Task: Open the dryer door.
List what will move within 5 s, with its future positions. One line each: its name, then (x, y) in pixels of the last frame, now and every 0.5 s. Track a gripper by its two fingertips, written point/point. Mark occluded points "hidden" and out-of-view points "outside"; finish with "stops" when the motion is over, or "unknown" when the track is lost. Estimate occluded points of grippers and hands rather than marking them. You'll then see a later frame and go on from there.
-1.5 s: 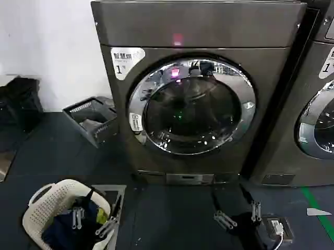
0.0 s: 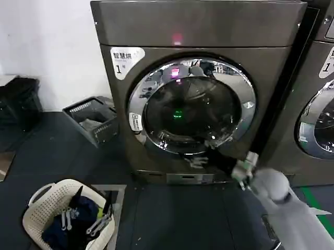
round chrome-rimmed glass dryer door: (192, 106) (192, 106) (192, 106) (191, 107) (194, 116) (199, 128) (204, 140) (207, 144) (219, 149) (245, 156) (271, 163)
robot's left gripper: (78, 193)/(106, 196) (78, 194)/(106, 197) (77, 194)/(105, 196) (73, 191)/(100, 193) (51, 179)/(77, 177) (45, 156)/(70, 156) (84, 144)/(103, 150) (131, 150)/(144, 163) (160, 160)/(170, 176) (186, 167)/(195, 188) (225, 177)/(235, 202)
robot's right gripper: (177, 139)/(187, 124) (153, 132)/(163, 118) (139, 130)/(149, 117) (137, 136)/(145, 123) (142, 155)/(147, 137) (156, 187)/(153, 163) (189, 228)/(178, 195) (217, 220)/(206, 187) (265, 200)/(262, 172) outside outside

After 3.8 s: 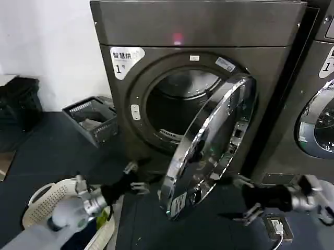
round chrome-rimmed glass dryer door: (209, 146) (235, 153) (261, 160) (285, 166) (300, 162) (311, 152) (315, 142) stops
robot's left gripper: (150, 158)/(160, 173) (174, 164)/(184, 182) (207, 174)/(216, 197) (250, 182)/(261, 209) (286, 184)/(300, 212) (313, 159)/(331, 185) (298, 146)/(317, 169) (267, 129)/(287, 151) (201, 142)/(214, 164) (143, 164)/(150, 187) (78, 184)/(79, 207)
robot's right gripper: (241, 210)/(235, 179) (302, 183)/(309, 162) outside stops

